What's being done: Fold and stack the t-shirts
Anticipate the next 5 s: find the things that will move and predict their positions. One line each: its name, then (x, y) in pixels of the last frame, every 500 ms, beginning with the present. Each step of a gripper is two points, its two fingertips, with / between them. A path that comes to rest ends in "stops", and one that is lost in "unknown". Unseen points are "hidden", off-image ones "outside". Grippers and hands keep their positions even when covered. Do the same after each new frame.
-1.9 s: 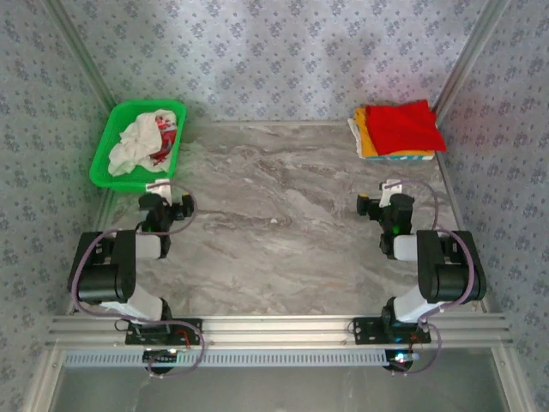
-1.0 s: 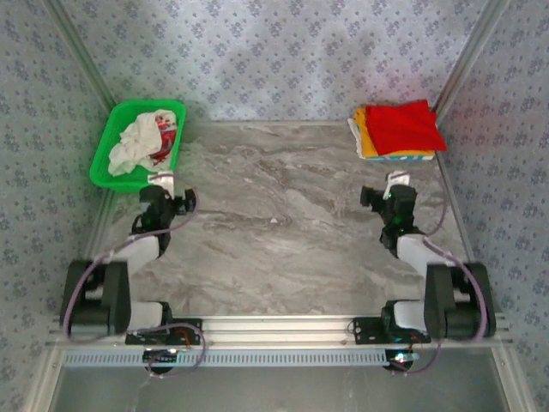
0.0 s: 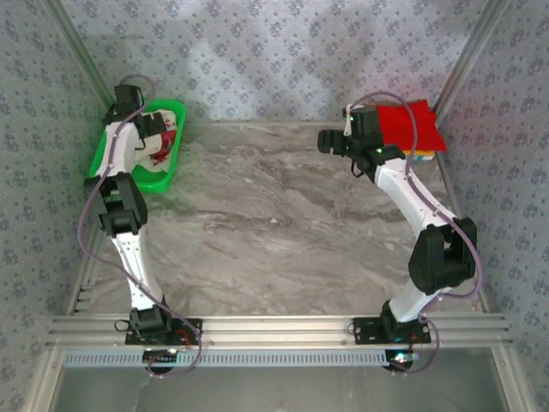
white t-shirt with red print: (144, 142) (144, 142) (155, 127) (167, 113) (195, 125) (249, 176) (281, 206) stops
robot's left gripper: (130, 135)/(157, 126) (133, 151)/(151, 143) (138, 136)/(138, 136) (109, 31)/(109, 31) (182, 18)/(182, 18) (231, 139)/(258, 139) (207, 194)/(232, 189) (226, 241)/(246, 235) (242, 237)/(242, 237) (233, 227)/(233, 227) (232, 242)/(248, 237)
robot's right gripper: (325, 138)/(353, 139) (327, 154)/(356, 153) (328, 150)/(357, 150) (328, 146)/(358, 145) (337, 137)/(369, 138) (353, 151)/(383, 157) (332, 214)/(356, 219) (328, 252)/(350, 257) (317, 266)/(338, 272) (320, 275)/(326, 277) (323, 269)/(324, 269)

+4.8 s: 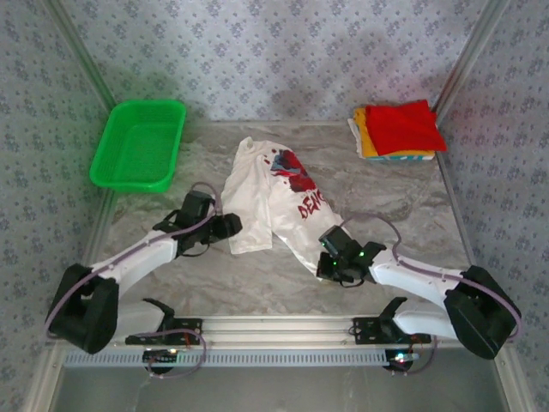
white t-shirt with red print: (281, 206) (281, 206) (281, 204) (278, 199) (274, 202) (273, 247) (275, 248) (279, 233) (282, 219) stops
robot's left gripper: (225, 230)/(239, 225) (233, 248)/(247, 244) (225, 253)/(238, 249) (231, 232)/(231, 232) (204, 230)/(204, 230) (158, 200)/(158, 200) (176, 144)/(176, 144) (196, 112)/(197, 112) (169, 118)/(198, 114) (200, 173)/(222, 170) (198, 163)/(220, 157)
robot's right gripper: (322, 271)/(323, 272) (324, 268)/(325, 268) (325, 266)/(325, 267) (333, 259)/(334, 259) (342, 238)/(342, 238) (367, 210)/(368, 210) (373, 173)/(374, 173) (360, 138)/(362, 139) (354, 115)/(371, 119) (323, 173)/(336, 174) (326, 177)/(339, 178)

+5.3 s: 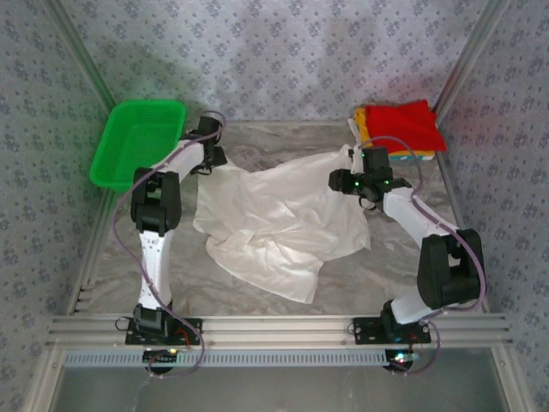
white t-shirt with red print: (282, 218) (282, 218) (282, 218) (282, 218) (282, 218) (281, 215) (281, 214) (280, 214) (279, 213) (263, 192) (263, 192)
robot's left gripper: (197, 168)/(216, 161) (203, 162)/(208, 160) (206, 159)/(209, 158) (200, 169)/(211, 163) (207, 161)/(207, 161) (223, 127)/(223, 127) (224, 126)/(243, 123) (212, 176)/(229, 170) (215, 197)/(229, 188) (215, 147)/(231, 141) (202, 152)/(224, 146)
robot's right gripper: (332, 179)/(343, 181) (338, 175)/(348, 178) (339, 173)/(348, 176) (342, 171)/(351, 175) (344, 171)/(353, 175) (344, 170)/(352, 174) (342, 171)/(351, 175) (335, 170)/(346, 173) (341, 184)/(341, 184) (334, 171)/(335, 171) (331, 157)/(334, 159)

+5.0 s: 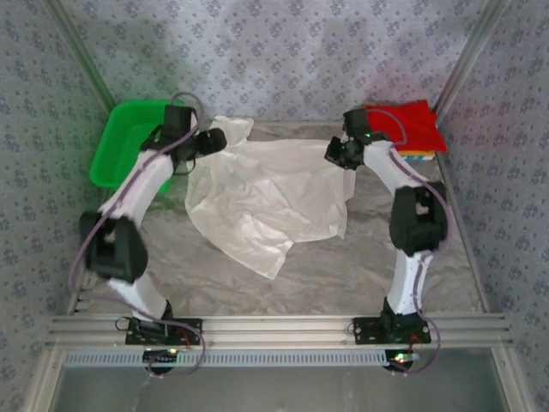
white t-shirt with red print: (263, 192) (263, 192) (263, 192) (263, 191) (263, 190) (259, 190) (267, 188) (272, 193) (274, 197) stops
robot's left gripper: (201, 148)/(222, 141) (277, 256)/(295, 269) (259, 267)/(277, 282) (250, 270)/(250, 270) (207, 255)/(207, 255) (183, 246)/(183, 246) (161, 237)/(161, 237) (156, 241)/(156, 241) (184, 222)/(185, 222) (185, 206)/(185, 206) (188, 180)/(188, 180)
robot's right gripper: (330, 158)/(331, 159) (357, 201)/(363, 204) (356, 196)/(361, 199) (353, 203)/(364, 209) (329, 225)/(340, 231) (341, 229)/(342, 229) (371, 213)/(371, 214) (375, 239)/(376, 240) (367, 233)/(367, 233) (368, 227)/(369, 228) (371, 215)/(372, 215)

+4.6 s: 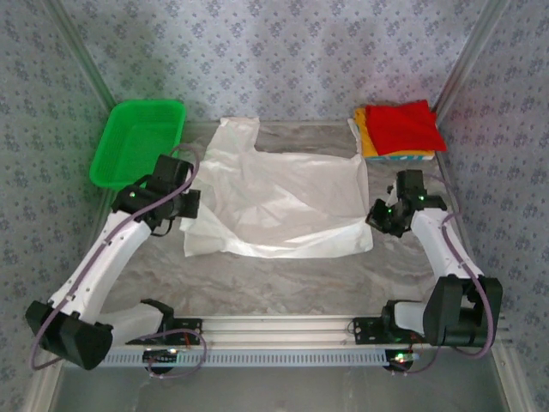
robot's left gripper: (187, 201)/(187, 201) (193, 175)/(193, 175) (197, 166)/(197, 166) (178, 186)/(178, 186) (172, 254)/(172, 254) (169, 254)/(169, 254) (171, 242)/(171, 242) (173, 237)/(173, 237) (174, 235)/(174, 235) (172, 227)/(172, 227) (178, 203)/(178, 203)
robot's right gripper: (369, 223)/(370, 223) (372, 214)/(372, 214) (377, 222)/(377, 223) (383, 232)/(384, 233) (378, 252)/(385, 261) (373, 238)/(383, 247) (369, 270)/(378, 283) (366, 271)/(375, 286) (373, 282)/(374, 283) (373, 258)/(374, 259) (380, 249)/(380, 250)

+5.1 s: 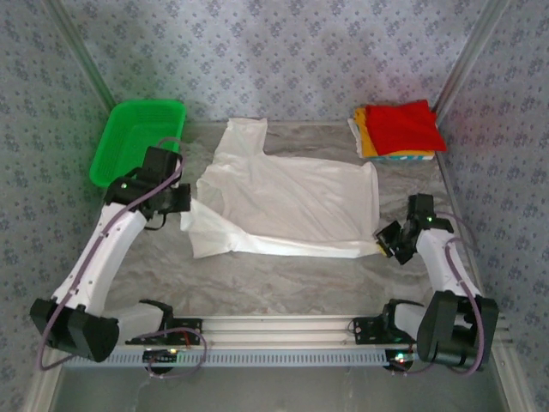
robot's left gripper: (179, 200)/(179, 200) (188, 177)/(188, 177) (191, 161)/(191, 161) (192, 148)/(201, 151) (186, 152)/(203, 153) (203, 206)/(216, 205) (198, 230)/(209, 226) (190, 240)/(201, 234) (189, 205)/(203, 198) (191, 216)/(202, 210) (195, 211)/(195, 211)
robot's right gripper: (380, 247)/(381, 248) (379, 235)/(379, 235) (379, 224)/(379, 225) (377, 212)/(380, 216) (377, 184)/(379, 187) (325, 202)/(326, 202) (322, 206)/(323, 206) (322, 221)/(323, 221) (317, 205)/(317, 205) stops

